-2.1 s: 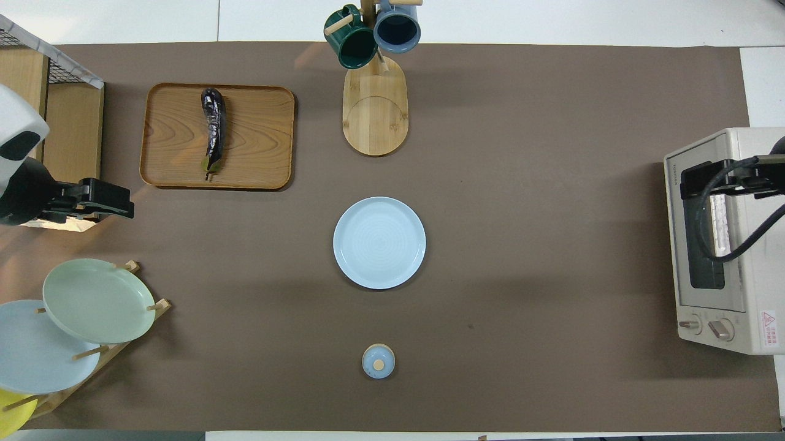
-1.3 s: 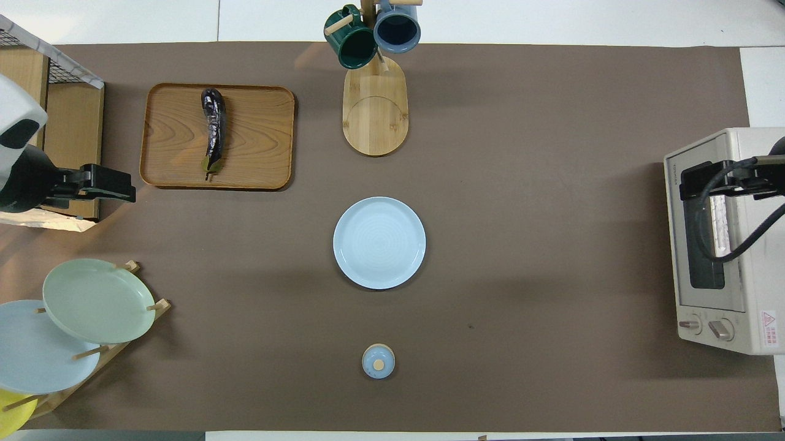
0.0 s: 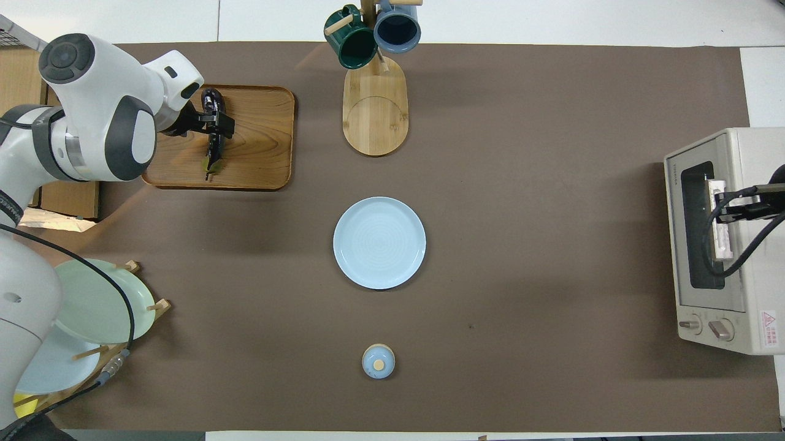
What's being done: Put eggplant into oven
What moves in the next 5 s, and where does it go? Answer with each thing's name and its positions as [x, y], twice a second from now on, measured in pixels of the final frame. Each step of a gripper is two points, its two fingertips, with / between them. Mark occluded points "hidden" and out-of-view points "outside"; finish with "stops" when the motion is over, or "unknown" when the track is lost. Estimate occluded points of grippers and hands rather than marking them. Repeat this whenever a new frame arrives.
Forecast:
dark purple eggplant: [215, 132] [215, 132] [214, 131] [212, 128] [244, 143] [334, 194] [377, 238] [380, 244] stops
toaster oven door: [704, 223] [704, 223] [703, 223] [693, 223] [666, 225] [637, 229] stops
robot's left gripper: [225, 131]/[183, 130] [228, 130]/[187, 126] [230, 137]/[196, 133] [218, 132]/[205, 131] [244, 139]/[230, 140] [341, 189]/[327, 190] [383, 234]/[370, 235] [389, 248]/[376, 248] [392, 245]/[370, 245] [336, 199]/[289, 201] [227, 159]/[176, 161]
robot's right gripper: [722, 214]/[721, 215] [723, 216]/[723, 216] [722, 223]/[721, 223] [709, 223]/[708, 223] [631, 221]/[631, 221] [588, 224]/[588, 224] [563, 218]/[562, 218] [547, 209]/[532, 207] [558, 203]/[513, 200] [538, 201]/[493, 201] [437, 198]/[388, 198]

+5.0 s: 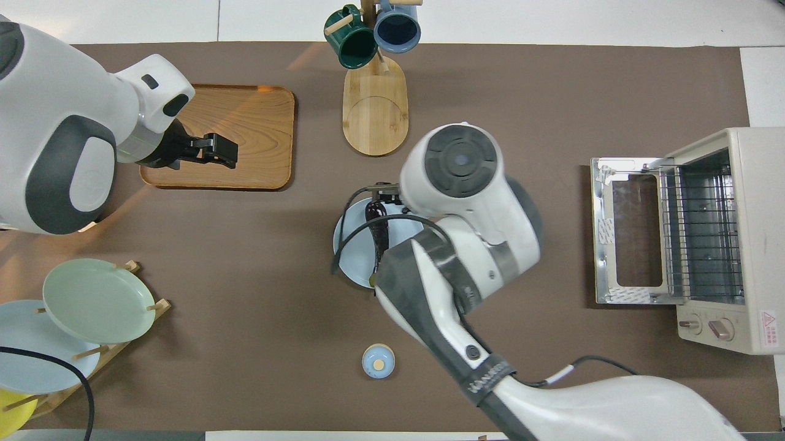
dark purple eggplant: [380, 244] [380, 244] [380, 244] [381, 244] [388, 241] [421, 222] [459, 198] hidden [711, 221] [704, 217] [703, 216]
light blue plate: [379, 243] [379, 243] [379, 243] [380, 242] [388, 239] [421, 222] [506, 195] [615, 199] [685, 224] stops
robot's left gripper: [228, 159]/[177, 161] [182, 164]/[125, 165] [173, 165]/[116, 166] [173, 167]/[115, 168] [162, 170]/[103, 171] [155, 187]/[94, 187] [155, 204]/[94, 204] stops
robot's right gripper: [440, 198]/[391, 198] [354, 222]/[309, 224] [360, 227]/[326, 229] [353, 238]/[326, 241] [342, 243]/[340, 243] [365, 234]/[364, 234] [449, 198]/[448, 198] [599, 207]/[598, 208] [661, 243]/[660, 244] [650, 242]/[648, 243] [650, 239]/[648, 240]

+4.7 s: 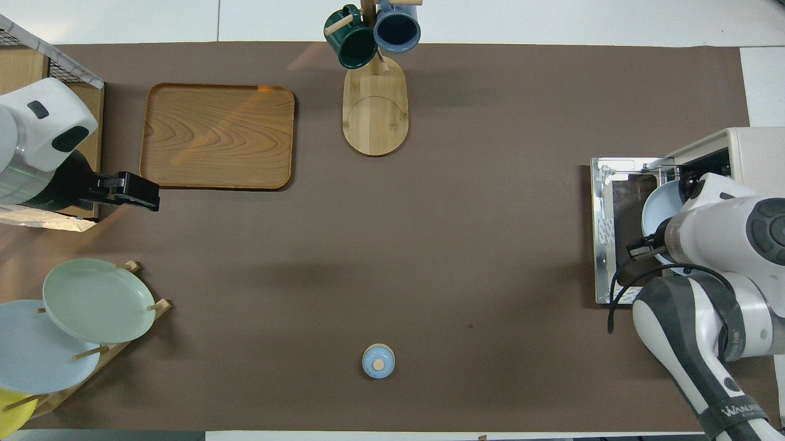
dark purple eggplant: [702, 217] [704, 216] [712, 216] [721, 217] [720, 217] [718, 216] [716, 214] hidden hidden hidden hidden
light blue plate: [688, 227] [690, 223] [698, 225] [706, 227] [705, 227] [704, 227] [701, 227] hidden hidden [737, 227] [737, 227]
toaster oven door: [635, 230] [635, 230] [635, 230] [635, 230] [635, 230] [635, 230] [638, 229] [669, 225] [687, 224] [702, 223] [704, 223]
robot's right gripper: [648, 240]/[647, 241] [652, 237]/[646, 239] [605, 218]/[604, 218] [577, 226]/[577, 226] [578, 236]/[577, 236] [587, 239]/[586, 239] [591, 238]/[591, 238] [650, 221]/[650, 221] [717, 222]/[716, 222] [755, 221]/[736, 225] [777, 210]/[713, 219]

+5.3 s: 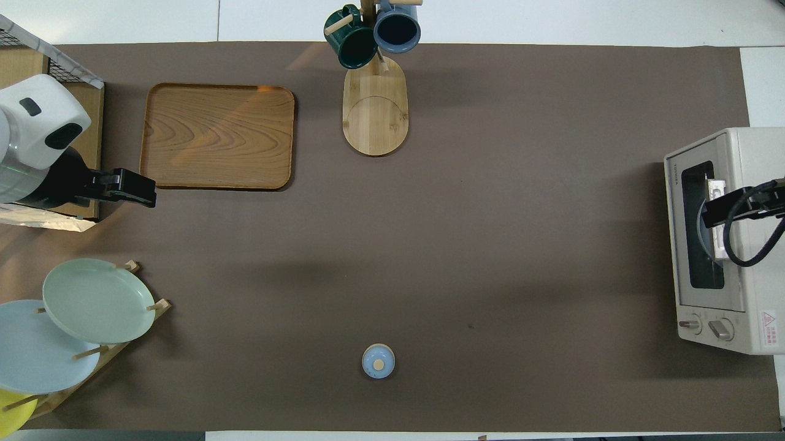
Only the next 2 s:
robot's right gripper: [776, 209]/[710, 219] [768, 206]/[701, 217] [768, 204]/[701, 215] [758, 200]/[692, 210] [748, 198]/[683, 209]

